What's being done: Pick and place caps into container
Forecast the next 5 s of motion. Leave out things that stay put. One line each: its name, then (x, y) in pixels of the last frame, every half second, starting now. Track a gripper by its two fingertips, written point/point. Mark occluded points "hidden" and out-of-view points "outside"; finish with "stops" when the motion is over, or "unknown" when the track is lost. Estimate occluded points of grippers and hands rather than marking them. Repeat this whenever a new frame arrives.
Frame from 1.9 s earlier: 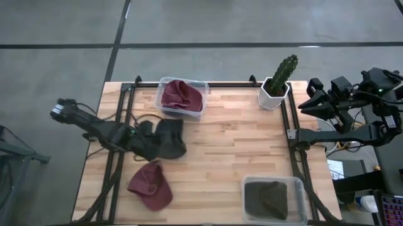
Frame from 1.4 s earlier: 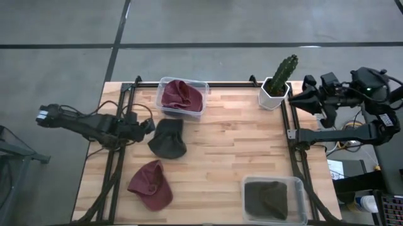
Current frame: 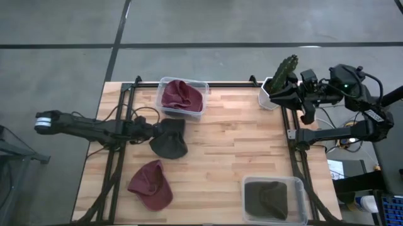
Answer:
dark green cap: (169, 139) (174, 139) (185, 125) (196, 111) (204, 100) (206, 98) (207, 96) (207, 102) (219, 128) (225, 150) (224, 158)
robot's left gripper: (155, 134)/(160, 132) (164, 133)/(164, 133) (178, 125)/(178, 125) (181, 98)/(181, 98) (190, 97)/(190, 97) (190, 97)/(190, 97) (189, 98)/(190, 98) (186, 100)/(188, 101) (184, 103)/(188, 105) (196, 122)/(199, 121) (209, 137)/(212, 136)
robot's right gripper: (270, 100)/(269, 98) (262, 101)/(261, 99) (260, 101)/(259, 99) (240, 101)/(240, 99) (222, 100)/(224, 97) (219, 100)/(220, 98) (220, 99)/(220, 99) (222, 103)/(222, 103) (230, 121)/(230, 120) (233, 140)/(233, 140) (230, 144)/(230, 144)

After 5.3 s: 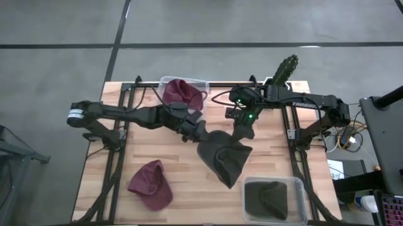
dark green cap: (224, 157) (226, 157) (229, 157) (236, 158) (250, 167) (268, 183) (267, 191) (266, 195) (265, 200) stops
robot's left gripper: (214, 142)/(216, 141) (216, 141)/(216, 141) (217, 141)/(217, 141) (218, 144)/(218, 144) (240, 163)/(240, 163) (255, 175)/(255, 175) (255, 182)/(255, 182) (257, 183)/(259, 183) (256, 186)/(260, 185) (252, 187)/(257, 187) (256, 183)/(260, 183)
robot's right gripper: (230, 144)/(230, 144) (240, 148)/(240, 147) (265, 135)/(261, 130) (281, 104)/(280, 97) (287, 102)/(285, 96) (288, 102)/(287, 96) stops

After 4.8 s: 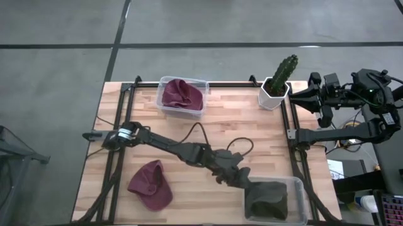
robot's left gripper: (250, 188)/(255, 188) (262, 177)/(264, 181) (257, 186)/(258, 192) (252, 178)/(255, 184) (234, 129)/(238, 132) (215, 106)/(218, 110) (212, 110)/(216, 115) (207, 103)/(210, 109) stops
robot's right gripper: (289, 101)/(288, 98) (288, 102)/(287, 99) (288, 111)/(287, 109) (289, 137)/(287, 136) (272, 151)/(270, 149) (267, 193)/(265, 189) (266, 209)/(265, 203) (261, 208)/(260, 200) (263, 202)/(262, 194) (269, 202)/(269, 202) (264, 197)/(263, 197)

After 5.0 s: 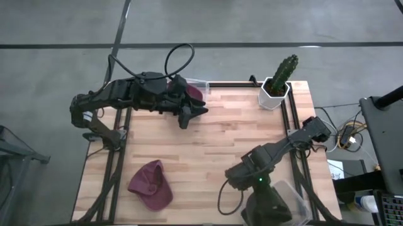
dark green cap: (266, 208) (259, 202) (249, 188) (248, 188) (247, 188) (248, 188) (254, 186) (257, 185) (252, 185) (248, 186) (249, 187)
clear plastic container: (277, 207) (269, 202) (258, 189) (256, 188) (254, 188) stops
robot's left gripper: (205, 103)/(208, 109) (205, 105)/(208, 111) (205, 106)/(208, 111) (204, 106)/(207, 112) (204, 107)/(207, 113) (215, 118)/(219, 119) (227, 128)/(230, 129) (227, 135)/(230, 134) (225, 159)/(230, 158) (230, 164)/(235, 163) (232, 168)/(232, 168)
robot's right gripper: (264, 197)/(263, 197) (254, 184)/(254, 184) (248, 171)/(248, 171) (251, 169)/(251, 169) (253, 170)/(253, 170) (253, 164)/(252, 163) (256, 160)/(256, 160) (260, 166)/(260, 165) (255, 167)/(255, 167) (251, 167)/(251, 167) (251, 166)/(251, 166)

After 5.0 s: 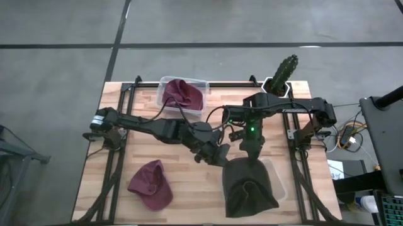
dark green cap: (249, 187) (251, 180) (253, 158) (245, 132) (236, 105) (235, 104) (233, 102) (232, 106) (236, 117) (247, 139) (258, 161)
robot's left gripper: (232, 168)/(232, 168) (230, 163)/(230, 163) (229, 143)/(229, 143) (214, 110)/(214, 110) (210, 102)/(210, 102) (207, 103)/(207, 103) (208, 101)/(208, 101) (208, 101)/(208, 101) (207, 102)/(211, 104) (197, 94)/(202, 97) (194, 91)/(199, 94)
robot's right gripper: (251, 166)/(251, 166) (258, 158)/(257, 157) (253, 125)/(249, 123) (267, 77)/(261, 71) (262, 74)/(257, 67) (258, 85)/(255, 77) (248, 88)/(245, 81) (242, 88)/(242, 87) (244, 89)/(243, 88) (252, 111)/(252, 111) (253, 145)/(253, 145)

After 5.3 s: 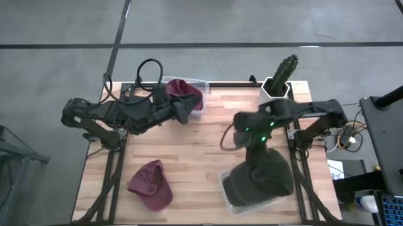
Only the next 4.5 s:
dark green cap: (264, 174) (259, 179) (255, 184) (252, 184) stops
maroon cap: (151, 185) (151, 185) (151, 185) (151, 185) (151, 185) (151, 185) (151, 185) (151, 185) (154, 190) (159, 196)
robot's left gripper: (196, 93)/(201, 96) (195, 94)/(199, 97) (191, 92)/(194, 95) (191, 92)/(194, 95) (193, 97)/(196, 100) (188, 138)/(189, 146) (176, 169)/(174, 178) (170, 173)/(166, 181) (172, 176)/(168, 184) (168, 180)/(168, 181)
robot's right gripper: (248, 164)/(247, 163) (236, 174)/(236, 174) (237, 176)/(237, 176) (236, 175)/(236, 175) (239, 178)/(239, 171) (230, 170)/(230, 162) (230, 169)/(229, 160) (230, 169)/(230, 161) (229, 169)/(229, 160) (228, 166)/(228, 158)

